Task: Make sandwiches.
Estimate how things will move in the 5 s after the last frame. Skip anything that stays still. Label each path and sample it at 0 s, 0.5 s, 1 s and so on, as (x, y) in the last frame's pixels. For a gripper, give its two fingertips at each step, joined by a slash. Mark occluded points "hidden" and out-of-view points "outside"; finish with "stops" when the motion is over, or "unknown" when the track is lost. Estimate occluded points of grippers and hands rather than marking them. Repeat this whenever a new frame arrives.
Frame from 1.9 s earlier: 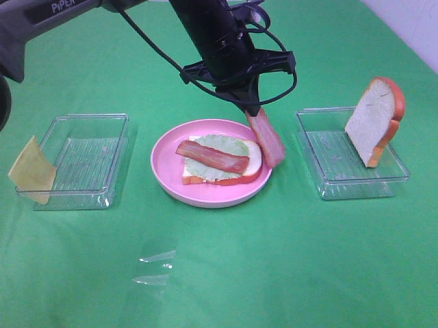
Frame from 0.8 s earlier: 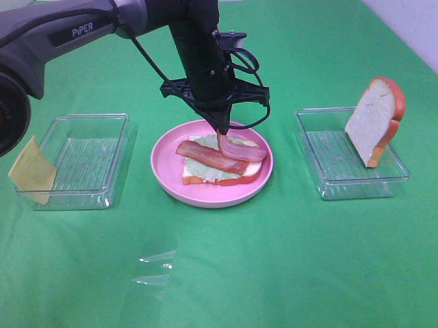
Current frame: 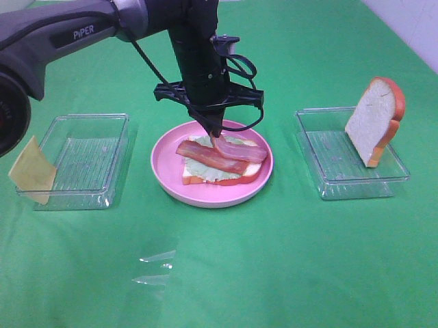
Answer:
pink bacon strip: (237, 150) (228, 151) stops
yellow cheese slice: (33, 171) (33, 171) (33, 171) (33, 171) (33, 171) (33, 171) (33, 171) (33, 171) (34, 171) (35, 150) (70, 99)
left gripper: (213, 136)/(218, 137) (183, 119)/(239, 130) (66, 90)/(139, 100) (13, 105)/(68, 113) (0, 142)/(46, 148) (0, 162)/(53, 172) (1, 163)/(54, 174) (10, 167)/(42, 172) (18, 167)/(31, 170) (17, 146)/(23, 149) (53, 94)/(56, 99)

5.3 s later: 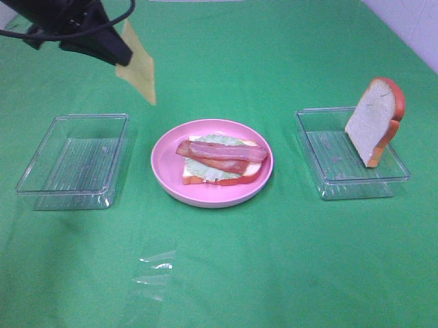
yellow cheese slice: (136, 64) (220, 112) (224, 130) (224, 146) (221, 156) (219, 159) stops
left gripper: (130, 56)/(126, 66) (215, 105)/(211, 114) (216, 123)/(212, 132) (211, 140)/(207, 149) (194, 147)/(214, 151) (170, 126)/(218, 130) (111, 88)/(167, 97) (38, 80)/(76, 88) (0, 96)/(4, 104) outside outside

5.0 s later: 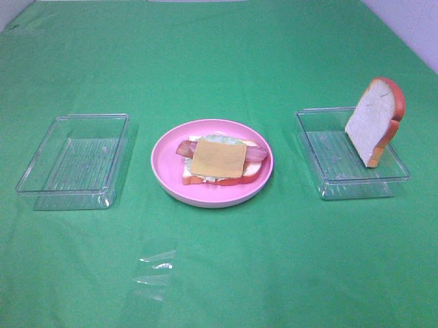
white bread slice: (375, 121) (375, 121) (375, 121) (375, 121) (375, 121) (375, 121) (375, 121) (375, 121) (376, 122) (378, 114) (382, 81)
right gripper: outside outside outside outside (412, 108)/(437, 115) (390, 70)/(437, 80) (368, 99)/(417, 112) (368, 110)/(402, 118) (372, 116)/(389, 120) (377, 110)/(392, 113) (385, 87)/(400, 91)

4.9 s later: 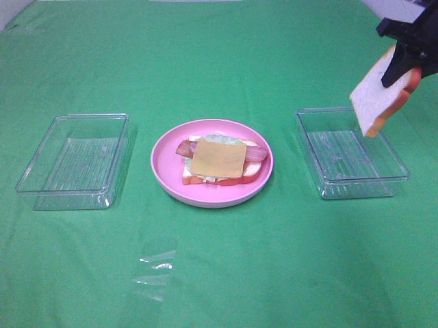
white bread slice: (385, 91) (363, 15) (309, 48) (226, 75) (208, 115) (210, 136) (211, 139) (214, 143) (219, 146) (223, 148) (223, 148)
right gripper: (385, 87)/(400, 91) outside (315, 38)/(327, 55) (228, 69)/(240, 82) (210, 108)/(221, 119) (211, 129)/(223, 140) (214, 133)/(225, 143) (219, 134)/(234, 144) (233, 125)/(265, 132) (255, 108)/(302, 114) (321, 117)/(363, 123)

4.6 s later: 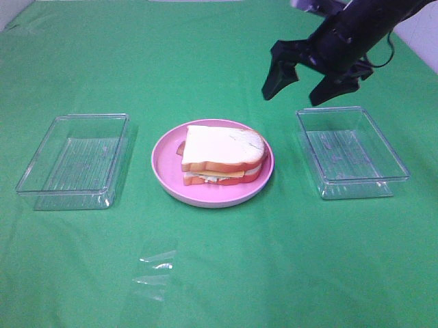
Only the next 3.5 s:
right gripper: (266, 99)/(313, 105) (335, 121)/(376, 127) (404, 143)/(437, 150) outside outside outside outside outside

